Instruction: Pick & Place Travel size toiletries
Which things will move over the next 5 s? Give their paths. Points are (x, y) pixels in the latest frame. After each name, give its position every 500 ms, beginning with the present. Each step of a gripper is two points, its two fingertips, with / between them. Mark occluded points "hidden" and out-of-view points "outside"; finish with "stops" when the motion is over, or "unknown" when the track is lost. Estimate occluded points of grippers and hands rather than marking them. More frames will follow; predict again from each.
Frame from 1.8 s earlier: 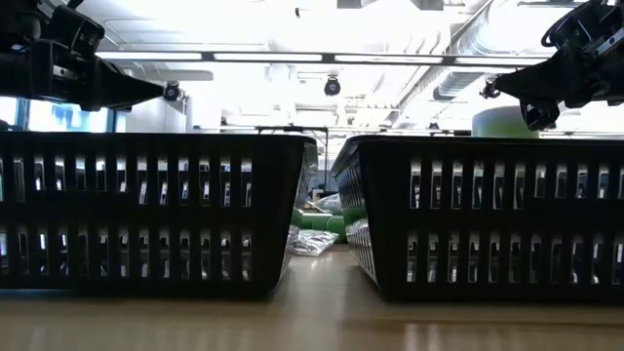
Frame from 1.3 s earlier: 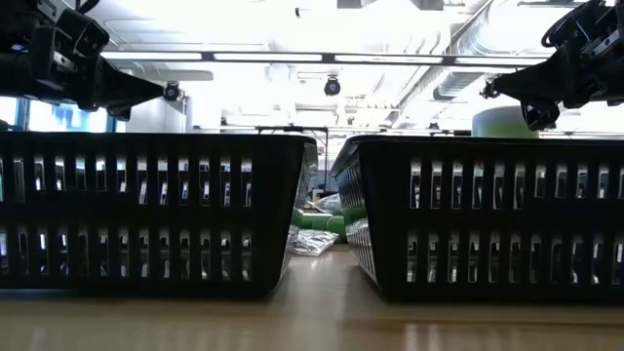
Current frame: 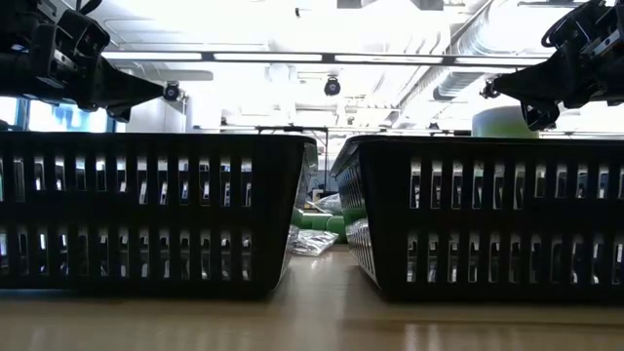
robot's right gripper: (494, 86)/(494, 86) (494, 85)/(494, 85) (493, 80)/(493, 80) (479, 85)/(479, 85) (466, 77)/(466, 77) (458, 82)/(458, 82) (455, 91)/(455, 91) (447, 74)/(447, 74) (442, 110)/(442, 110) (446, 137)/(446, 137) (430, 163)/(430, 163)

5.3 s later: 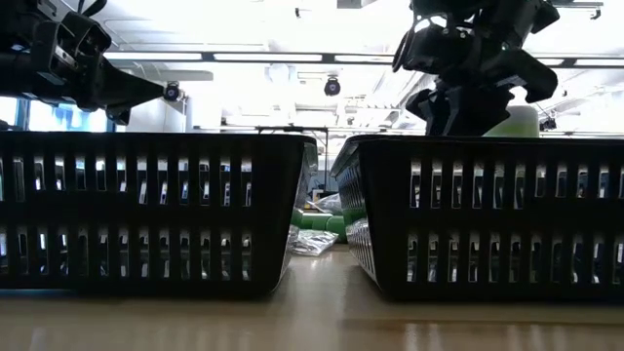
long dark toiletry package: hidden hidden hidden hidden hidden hidden hidden hidden hidden (395, 116) (378, 128)
robot's right gripper: (438, 164)/(426, 165) (464, 165)/(429, 170) (462, 223)/(426, 218) (481, 231)/(441, 224) (487, 239)/(444, 231) (483, 239)/(451, 233) (471, 235)/(445, 230) (474, 235)/(449, 231) (450, 209)/(430, 206) (376, 98)/(368, 99) (330, 57)/(332, 59)

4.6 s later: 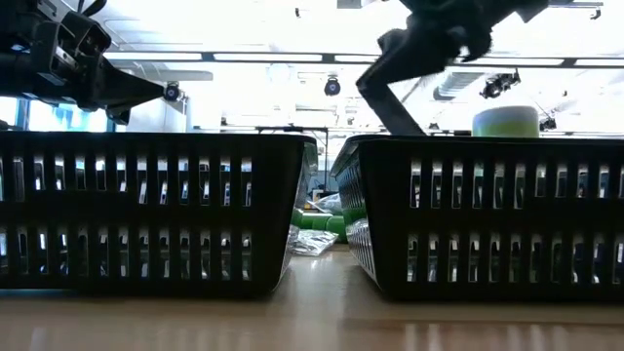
long dark toiletry package: (395, 116) (374, 131) (353, 147) (342, 163) (348, 181) (351, 191) hidden hidden hidden hidden hidden
robot's right gripper: (363, 84)/(357, 85) (329, 58)/(331, 61) (319, 89)/(325, 92) (317, 149)/(323, 151) (331, 173)/(338, 174) (328, 185)/(336, 186) (325, 154)/(337, 156) (353, 104)/(359, 107) (355, 132)/(355, 132) (344, 158)/(344, 158) (336, 188)/(336, 188)

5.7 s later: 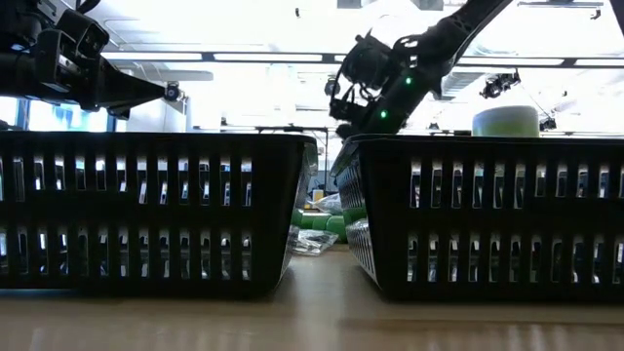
robot's right gripper: (336, 181)/(336, 181) (378, 140)/(378, 140) (447, 154)/(447, 154) (527, 169)/(528, 169) (610, 159)/(610, 159) outside outside outside (609, 215)/outside (530, 175)/(557, 184) (512, 152)/(531, 163)

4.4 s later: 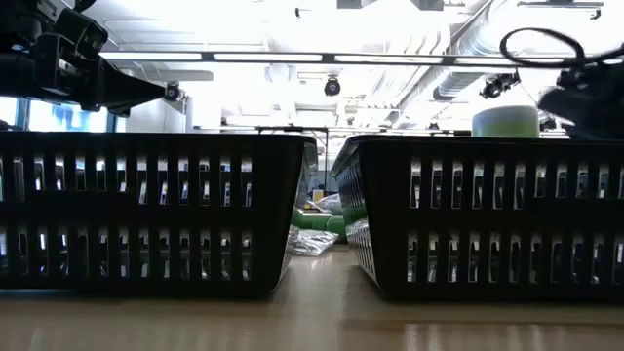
robot's right gripper: (567, 198)/(600, 203) (497, 138)/(515, 150) (562, 206)/(571, 208) (553, 239)/(553, 239) (487, 245)/(487, 245) (477, 189)/(477, 189) (553, 194)/(556, 195) (536, 197)/(547, 205) (540, 220)/(543, 226) (503, 193)/(507, 201) (485, 183)/(499, 206)

